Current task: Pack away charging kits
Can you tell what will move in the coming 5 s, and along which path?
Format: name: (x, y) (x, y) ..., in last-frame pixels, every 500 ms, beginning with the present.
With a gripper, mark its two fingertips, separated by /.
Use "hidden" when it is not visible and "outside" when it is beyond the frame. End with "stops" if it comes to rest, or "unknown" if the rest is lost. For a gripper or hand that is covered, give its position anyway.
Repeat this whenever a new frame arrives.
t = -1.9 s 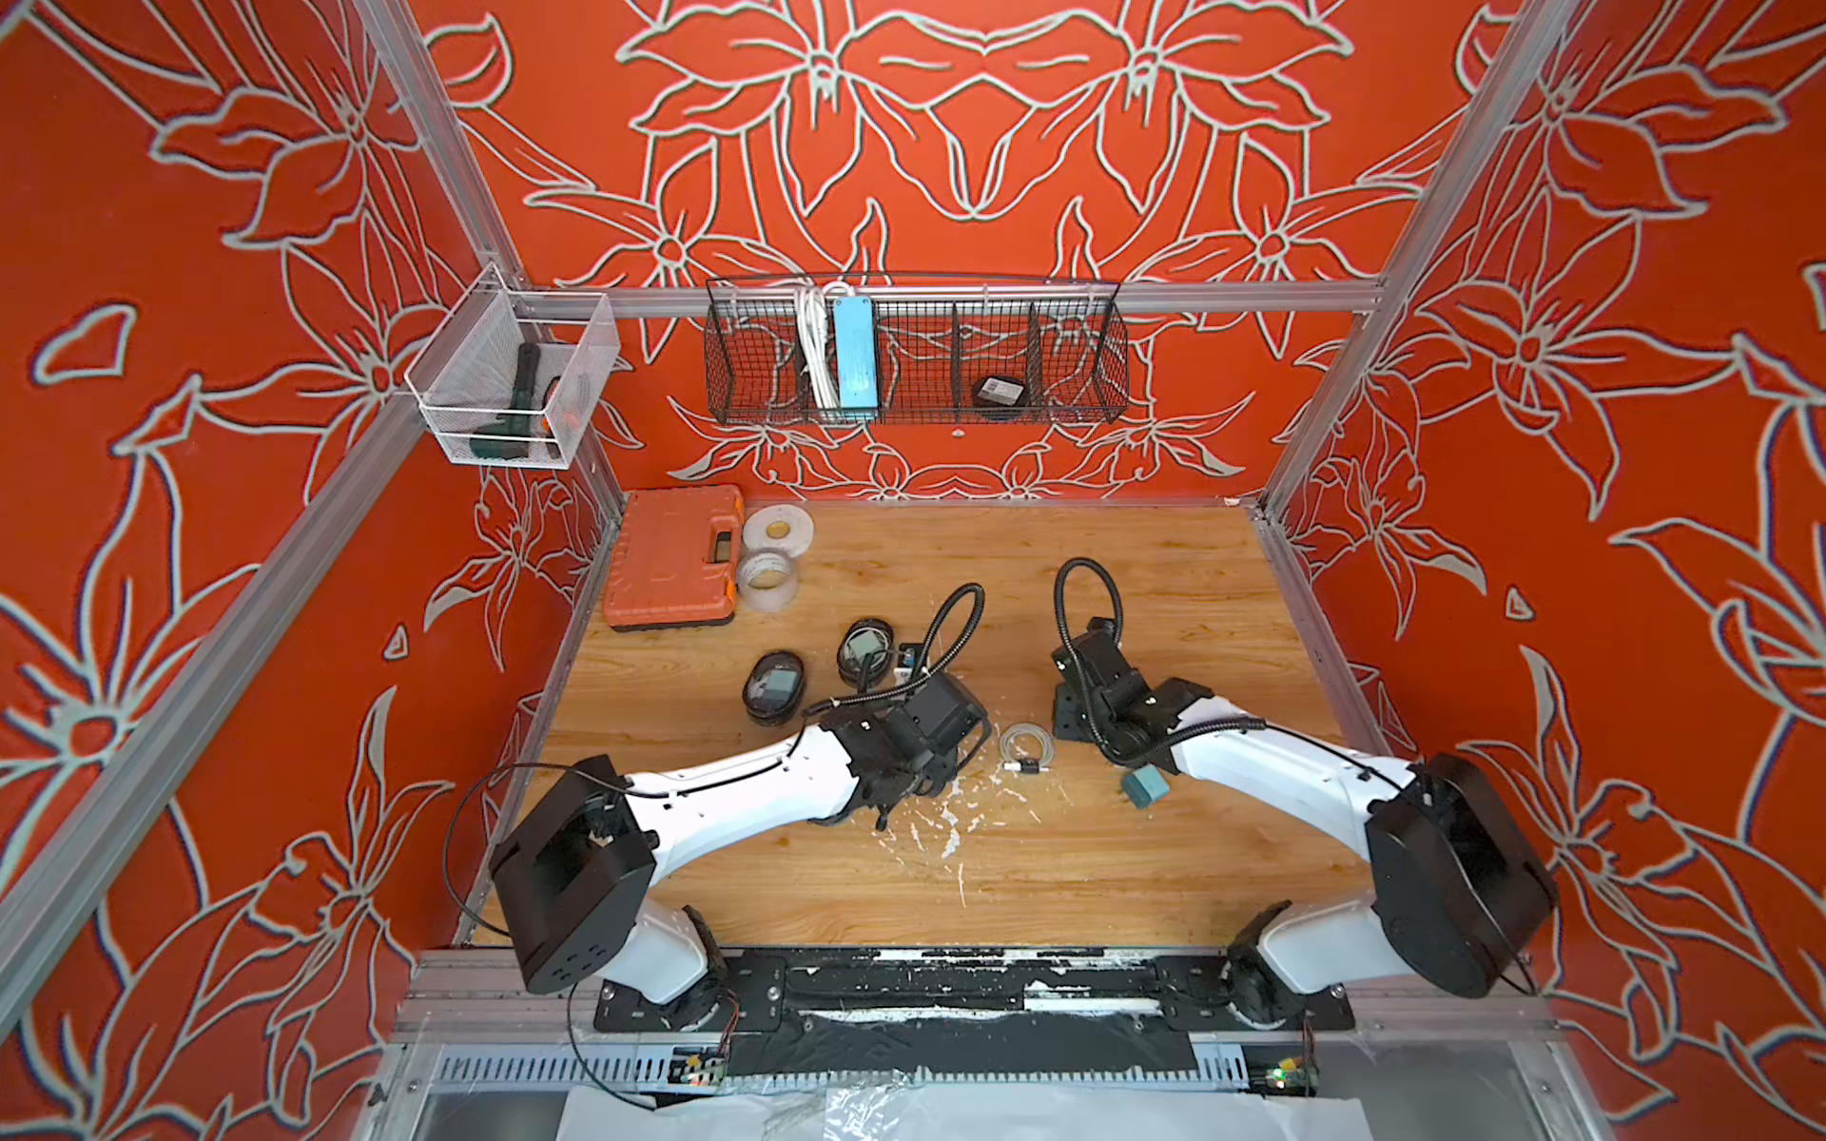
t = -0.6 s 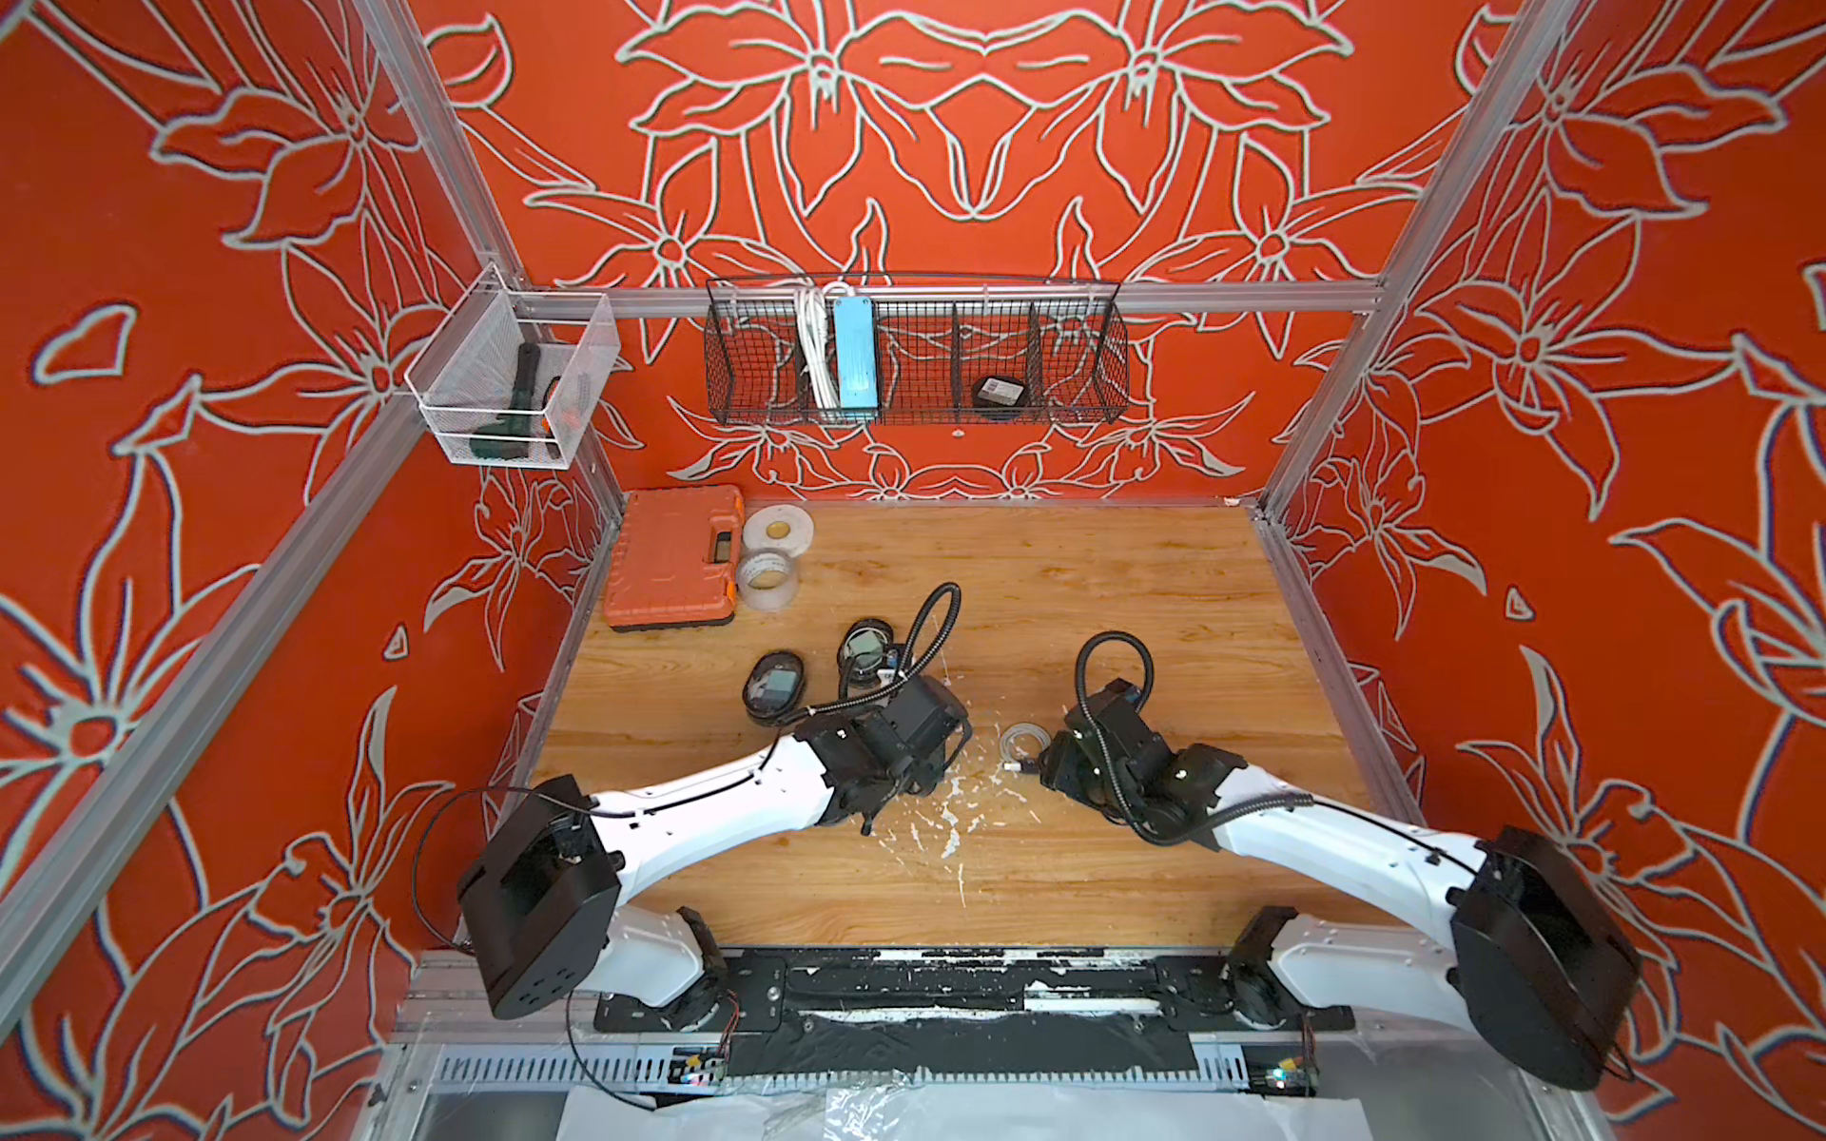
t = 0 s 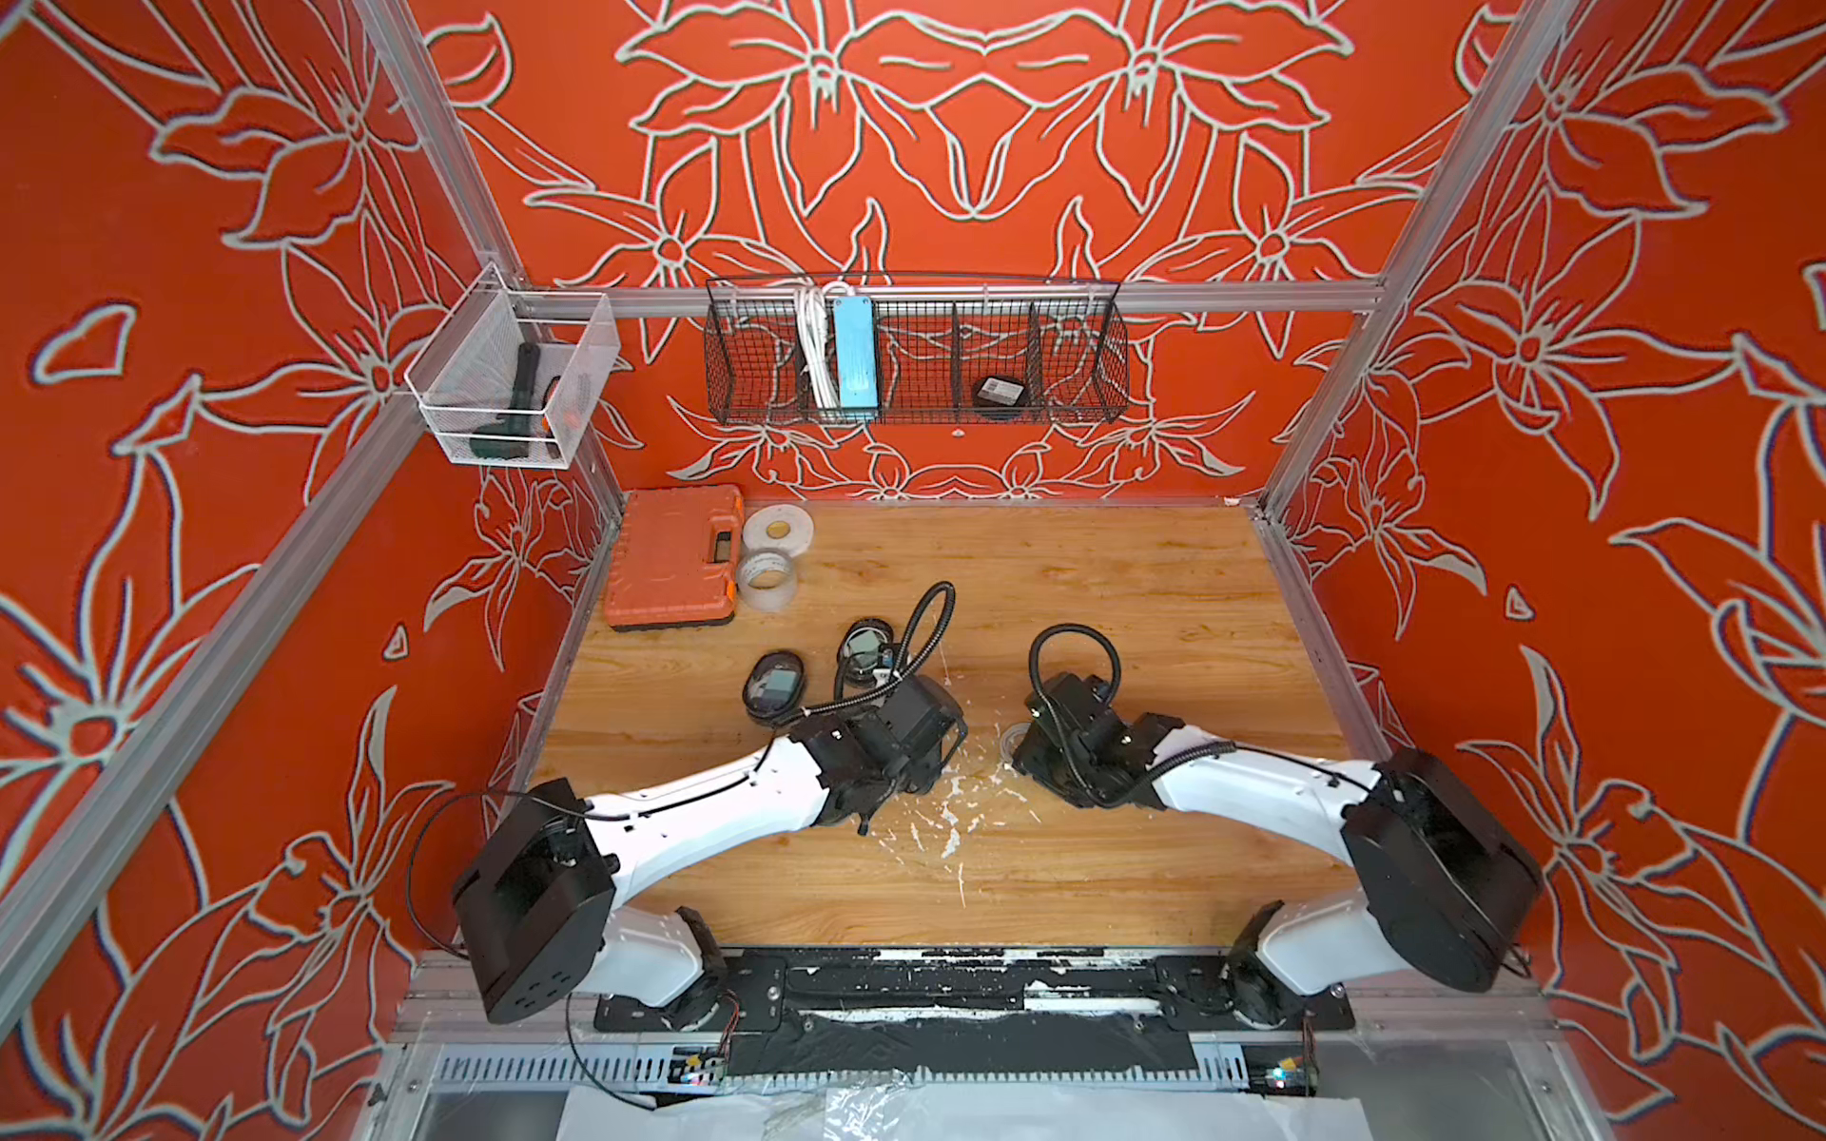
black oval pouch with clear lid: (939, 745) (933, 745) (932, 745) (930, 745) (930, 745) (941, 752) (944, 753) (953, 759) (959, 762) stops
coiled white cable: (1024, 747) (1016, 742) hidden hidden (1021, 733) (981, 752) (963, 748) hidden hidden (973, 770) (973, 773)
right gripper: (1013, 764)/(1027, 742) (1007, 756)/(1019, 736) (1004, 750)/(1014, 733) (1001, 745)/(1010, 730) (1020, 747)/(1023, 733) (981, 761)/(982, 749) stops

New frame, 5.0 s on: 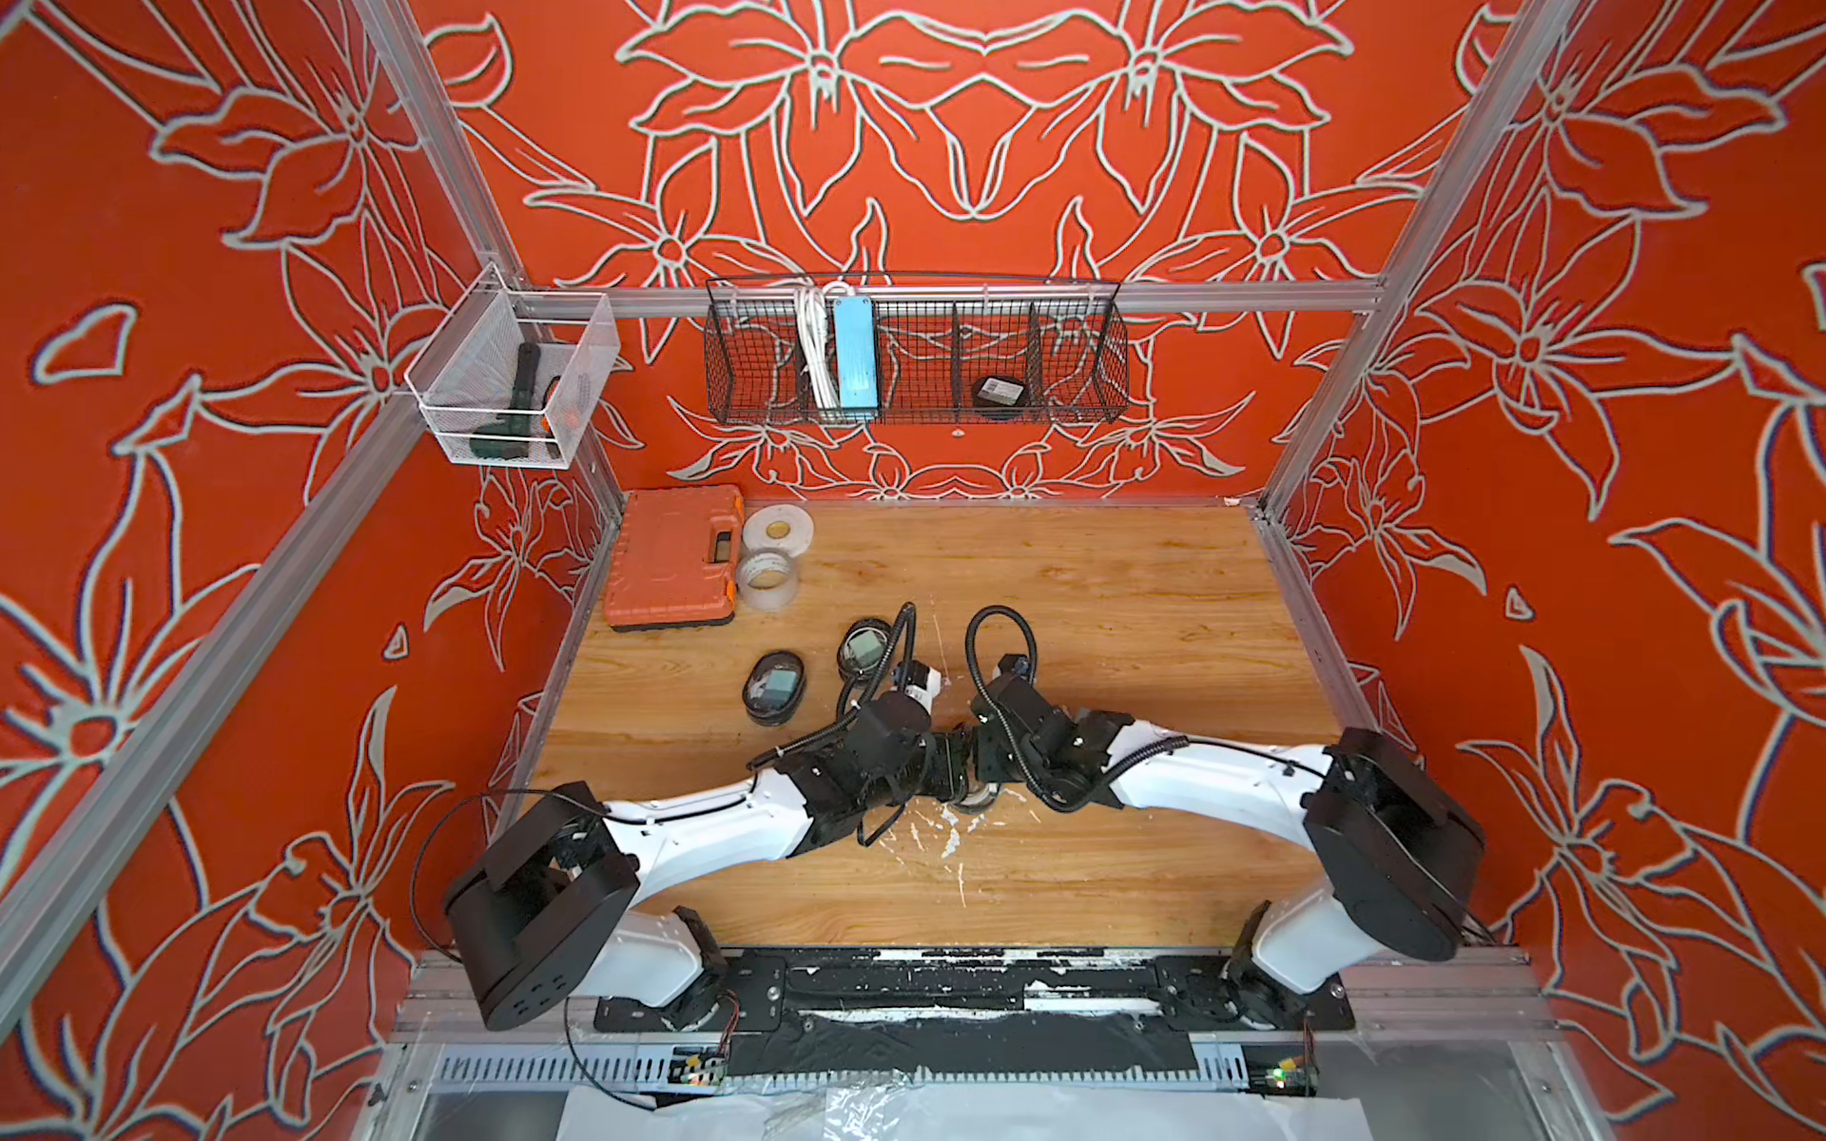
teal charger block: hidden hidden hidden (1061, 739) (1056, 732) (1041, 732) (993, 756) hidden hidden (976, 767) (976, 767)
right gripper: (970, 767)/(970, 750) (979, 770)/(979, 742) (1056, 747)/(1064, 725) (1051, 750)/(1064, 727) (1045, 741)/(1059, 720) (1034, 744)/(1037, 721) (988, 768)/(983, 745) (975, 771)/(971, 746) (965, 773)/(962, 747) (985, 778)/(982, 741) (1017, 792)/(1017, 752)

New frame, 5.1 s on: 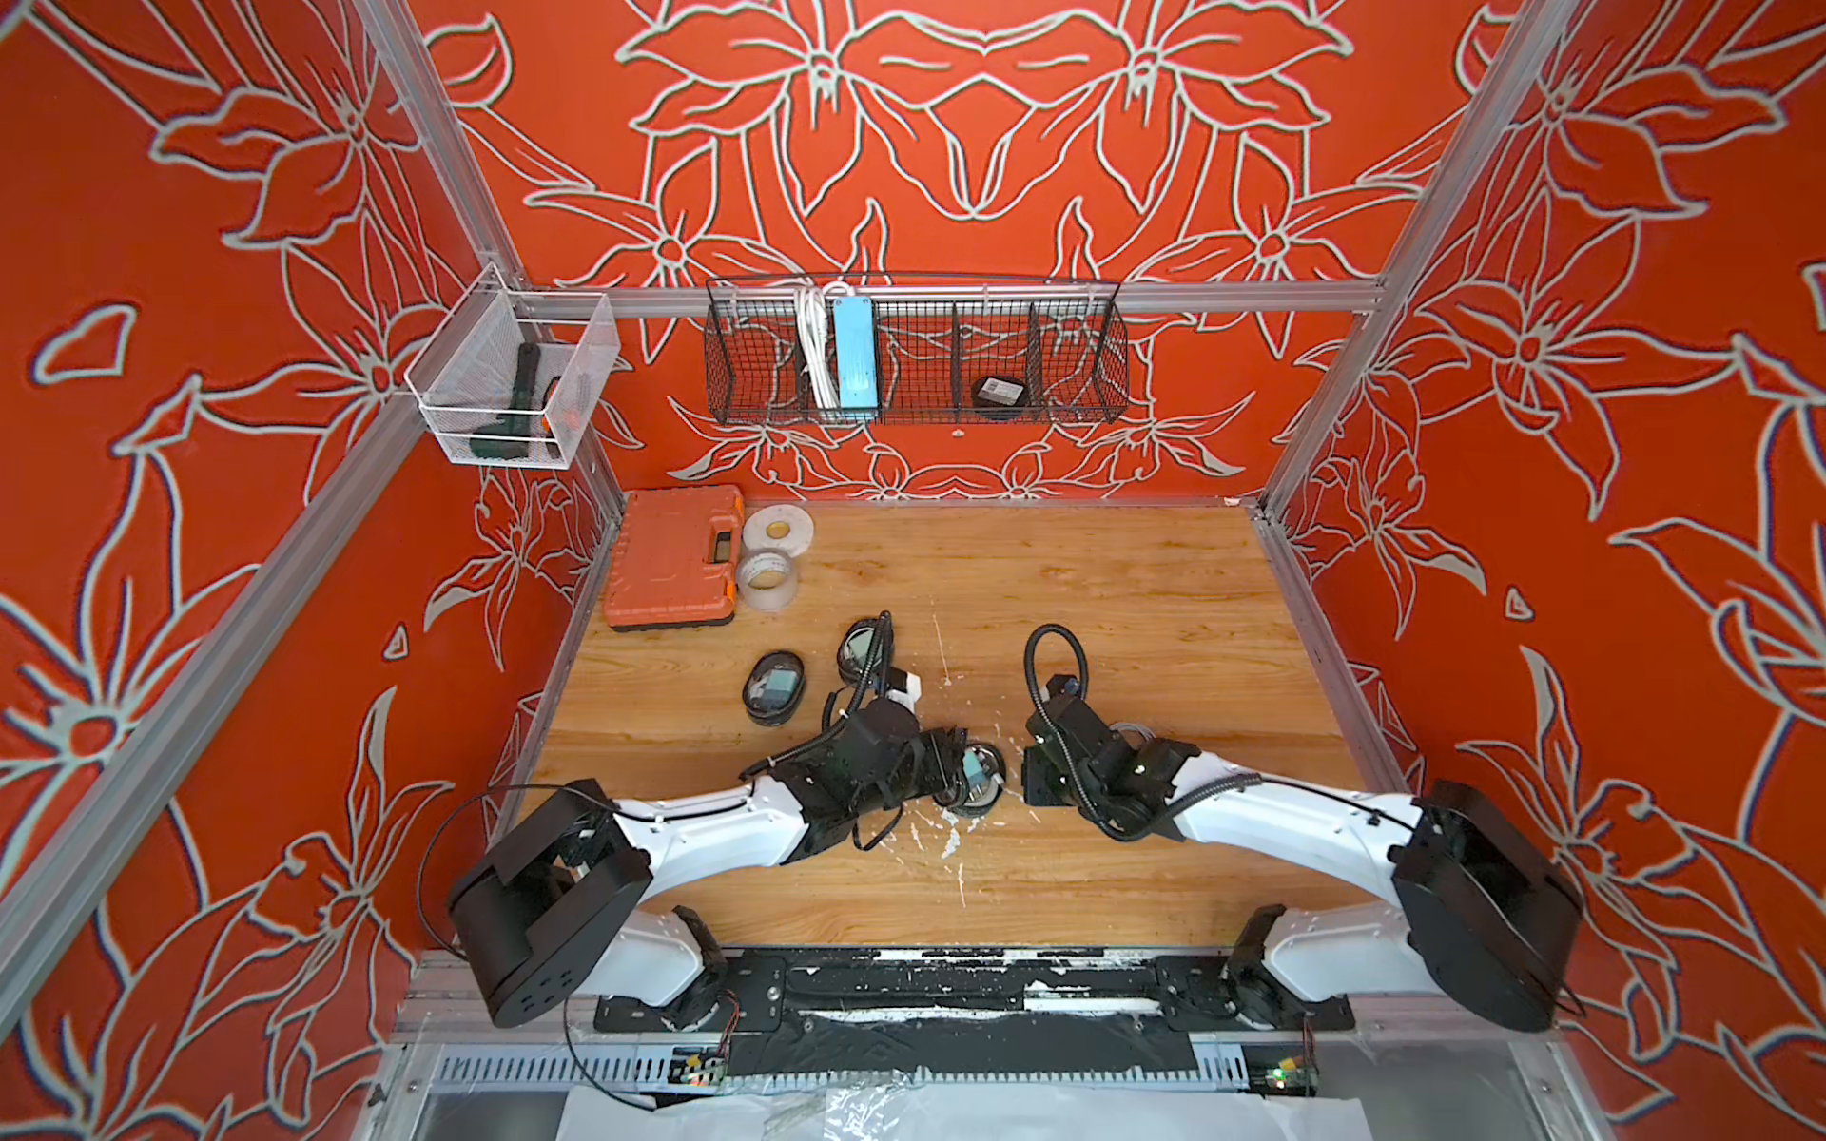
left gripper: (959, 759)/(959, 742) (959, 759)/(959, 742) (959, 759)/(959, 742) (956, 759)/(956, 742) (960, 770)/(958, 742) (922, 784)/(941, 742) (927, 784)/(950, 739) (962, 773)/(962, 750) (974, 767)/(971, 754) stops
right gripper: (1024, 796)/(1024, 756) (1008, 796)/(1008, 756) (991, 791)/(991, 756) (978, 783)/(978, 754) (985, 772)/(983, 739) (999, 770)/(993, 733) (1024, 770)/(1016, 730) (996, 770)/(990, 736) (997, 771)/(992, 737) (1006, 775)/(1003, 741) (1026, 778)/(1025, 743)

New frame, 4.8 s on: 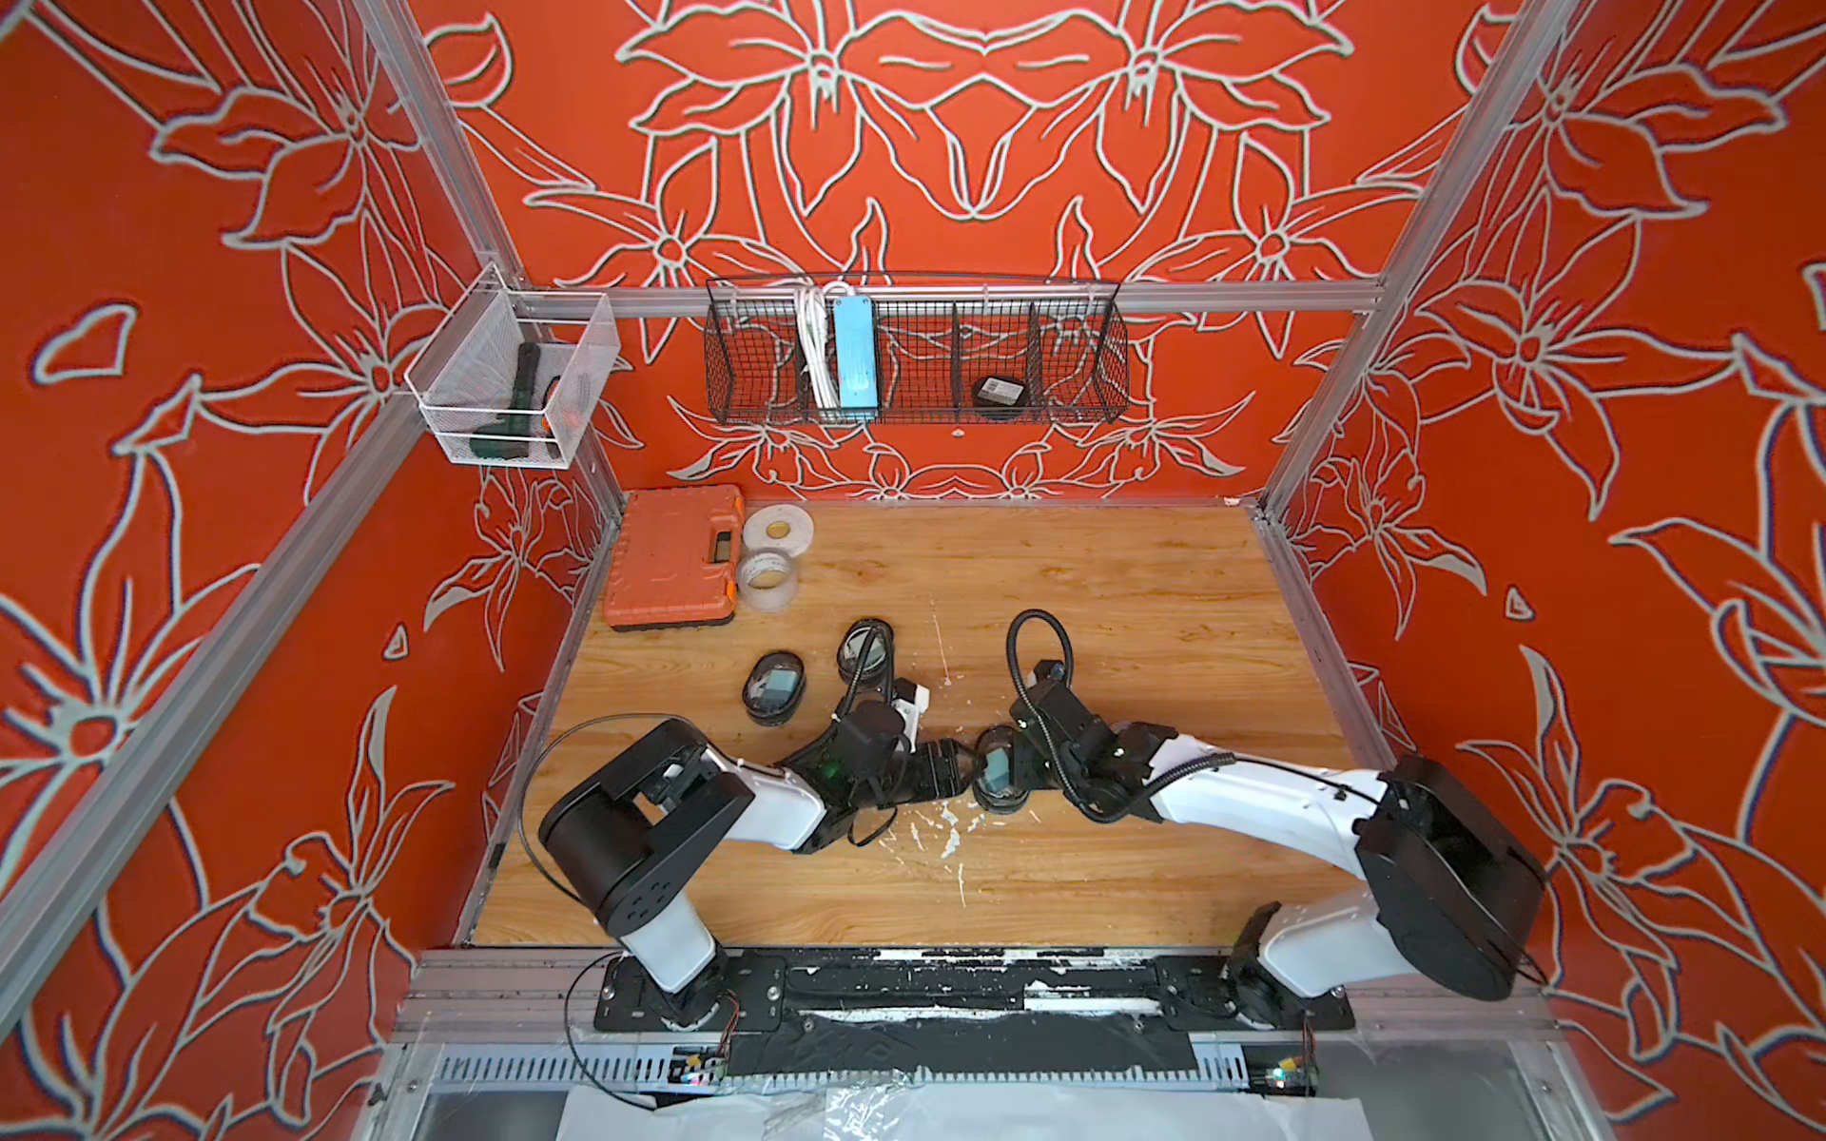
right gripper: (1016, 779)/(1013, 745) (1041, 776)/(1044, 742) (1056, 807)/(1061, 773) (1046, 800)/(1050, 766) (1036, 793)/(1038, 759) stops

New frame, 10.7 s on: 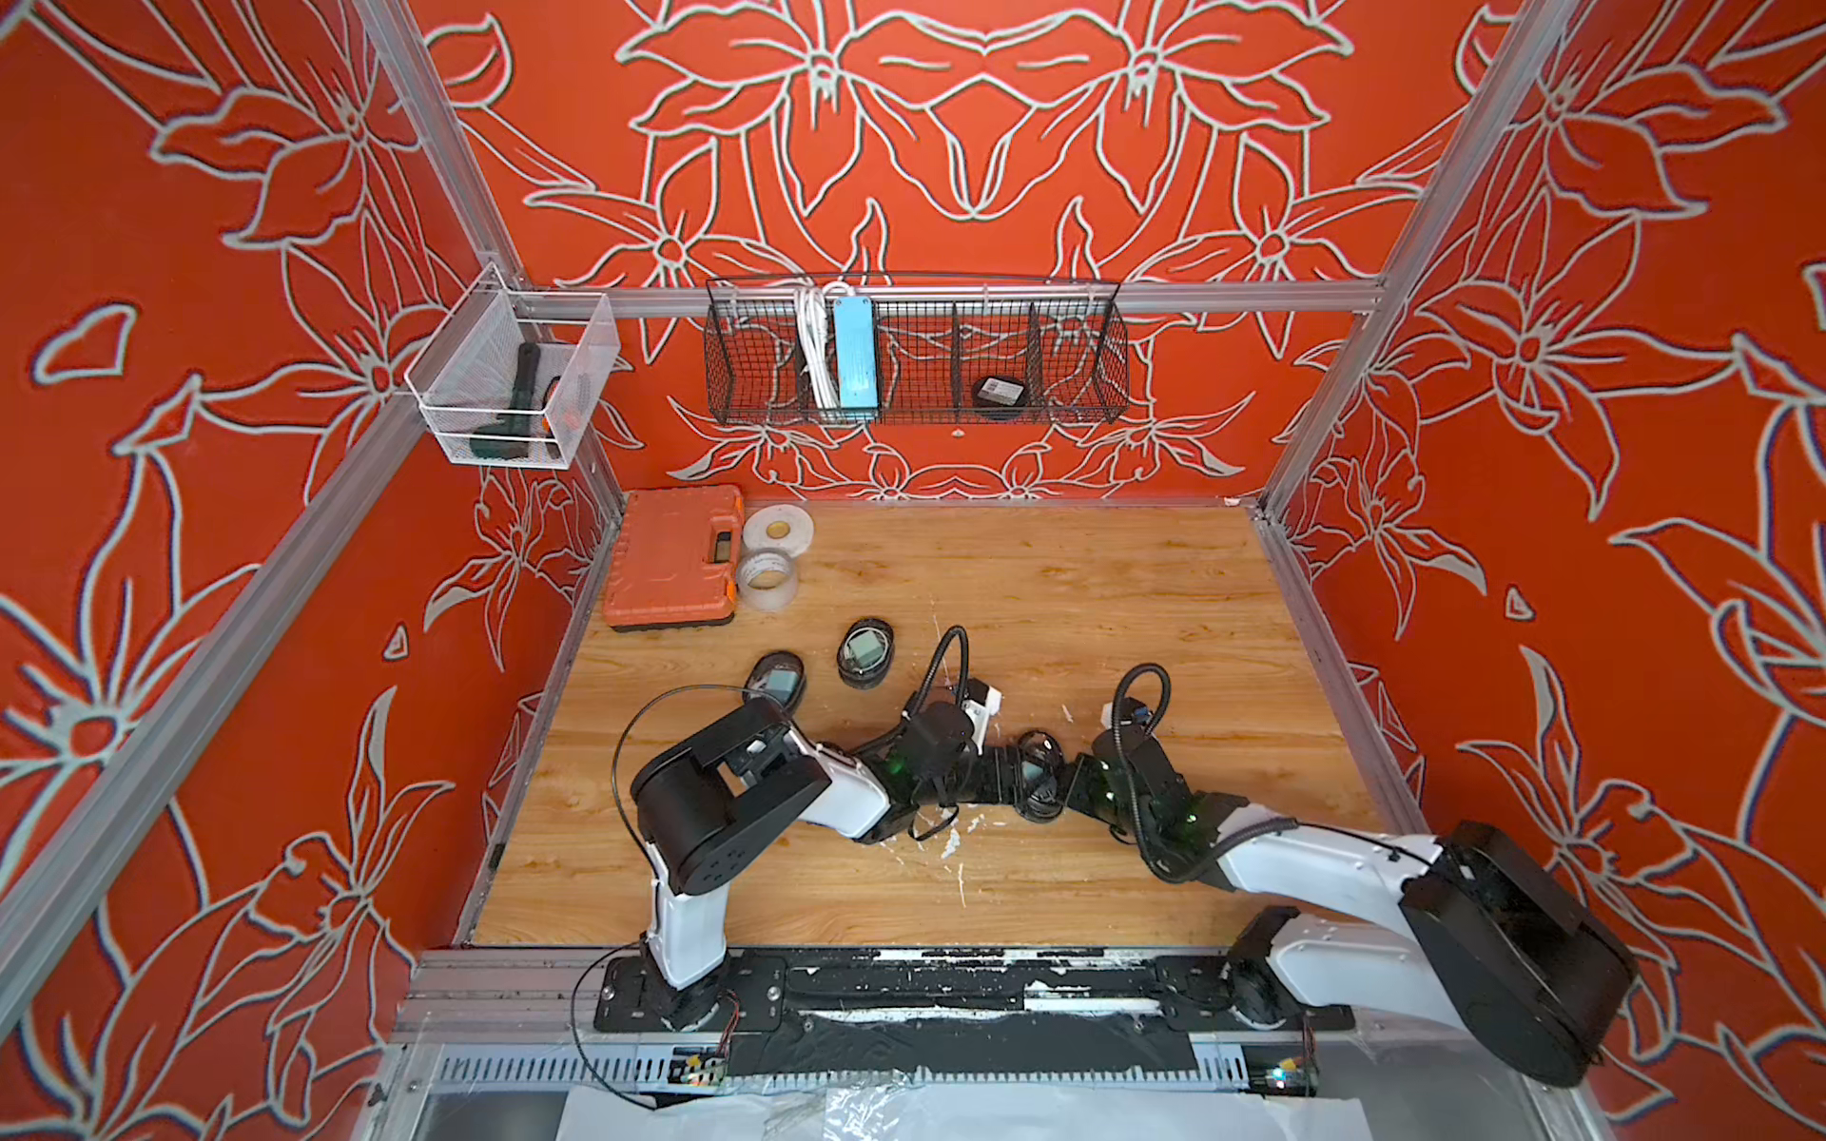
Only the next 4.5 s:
black oval pouch with clear lid: (1038, 776) (1041, 776) (1041, 764) (1037, 760) (1034, 757) (1033, 756) (1010, 743) (949, 661) (873, 630) (882, 633)
teal charger block: (1038, 779) (1041, 779) hidden hidden (1036, 767) (1036, 767) (1009, 748) (946, 666) (870, 645) (876, 648)
left gripper: (1033, 779)/(1033, 767) (1036, 782)/(1036, 770) (1047, 776)/(1047, 764) (1045, 767)/(1046, 756) (1040, 749)/(1042, 738) (1036, 745)/(1039, 733) (1013, 737)/(1015, 724) (943, 673)/(937, 655) (867, 628)/(859, 605) (876, 630)/(864, 610)
right gripper: (1061, 787)/(1061, 773) (1064, 787)/(1064, 776) (1056, 782)/(1056, 770) (1052, 779)/(1052, 767) (1050, 779)/(1050, 765) (1056, 781)/(1056, 758) (1066, 775)/(1056, 734) (1052, 743)/(1031, 692) (950, 776)/(964, 742) (896, 713)/(927, 685)

